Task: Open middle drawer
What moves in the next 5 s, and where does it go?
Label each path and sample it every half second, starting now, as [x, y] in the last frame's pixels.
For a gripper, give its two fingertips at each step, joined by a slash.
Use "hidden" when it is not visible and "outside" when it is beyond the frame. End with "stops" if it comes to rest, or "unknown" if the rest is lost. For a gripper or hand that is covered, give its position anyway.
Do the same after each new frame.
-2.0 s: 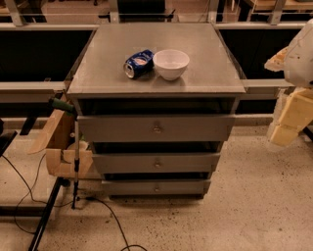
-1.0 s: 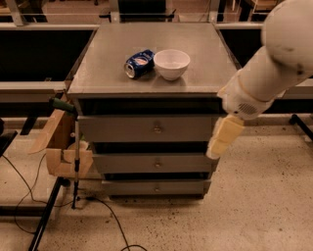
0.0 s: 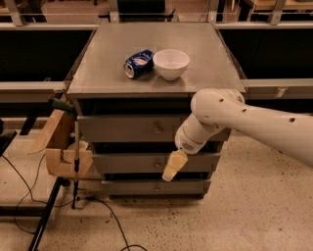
robot gripper: [166, 179]/[167, 172] [167, 181]/[168, 173] [170, 184]/[171, 177] [170, 186]/[171, 179] [170, 186]/[171, 179] [169, 185]/[170, 179] [169, 184]/[170, 178] [167, 183]/[168, 177] [166, 181]/[167, 175] [165, 179]/[166, 173] [165, 176]/[166, 171]

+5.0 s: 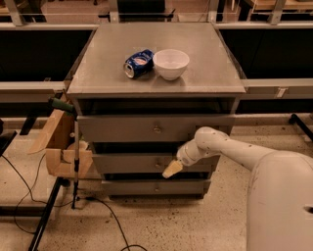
gray drawer with knob: [156, 160] [156, 161] [156, 165] stops
robot gripper: [165, 176]/[166, 171] [168, 173]/[169, 168] [173, 168]/[175, 164] [173, 169]/[175, 166] [174, 182]/[176, 177] [175, 197]/[176, 190] [176, 206]/[177, 199] [176, 199]/[177, 192] [176, 190]/[177, 183] [175, 189]/[176, 182] [176, 187]/[178, 181]

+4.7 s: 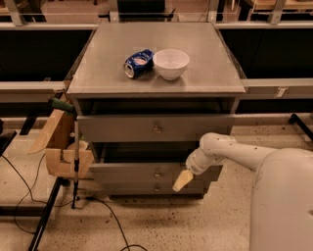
gray drawer with knob: [156, 166] [156, 166] [156, 167] [156, 168] [156, 169] [156, 170] [156, 171] [156, 172] stops
robot gripper: [176, 189]/[177, 183] [177, 186]/[178, 180] [179, 181]/[180, 177] [181, 177]/[183, 172] [182, 176]/[184, 172] [182, 179]/[184, 174] [180, 190]/[181, 184] [179, 200]/[180, 193] [181, 201]/[182, 194] [182, 198]/[183, 192] [185, 187]/[187, 182]

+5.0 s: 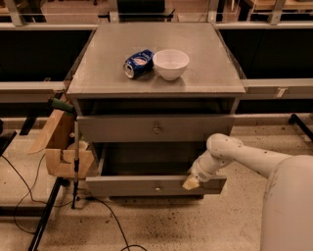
robot gripper: [185, 187]/[187, 182] [185, 187]/[187, 183] [185, 189]/[187, 184] [184, 191]/[186, 186] [183, 193]/[185, 188] [183, 209]/[184, 201] [186, 217]/[187, 209] [185, 210]/[186, 203] [186, 200]/[188, 195] [187, 194]/[189, 190] [186, 193]/[188, 188]

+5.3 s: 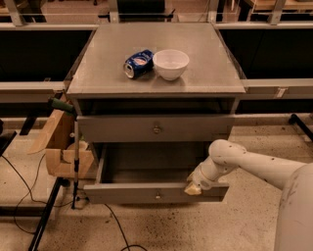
robot gripper: [186, 192]/[188, 188] [186, 192]/[188, 188] [188, 202]/[190, 196] [191, 217]/[192, 209] [194, 231]/[194, 222] [194, 235]/[194, 226] [195, 234]/[195, 225] [194, 227]/[194, 218] [192, 220]/[192, 211] [191, 217]/[191, 209] [189, 214]/[190, 206]

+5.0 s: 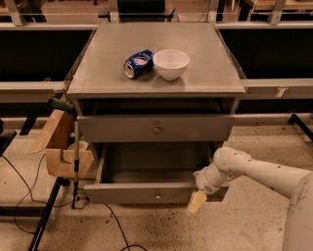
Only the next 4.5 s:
robot gripper: [189, 214]/[190, 206] [190, 215]/[190, 207] [193, 218]/[192, 209] [197, 222]/[196, 212] [197, 222]/[196, 212] [197, 221]/[196, 212] [197, 221]/[196, 212] [196, 213]/[196, 206] [195, 205]/[196, 198] [194, 199]/[196, 193]

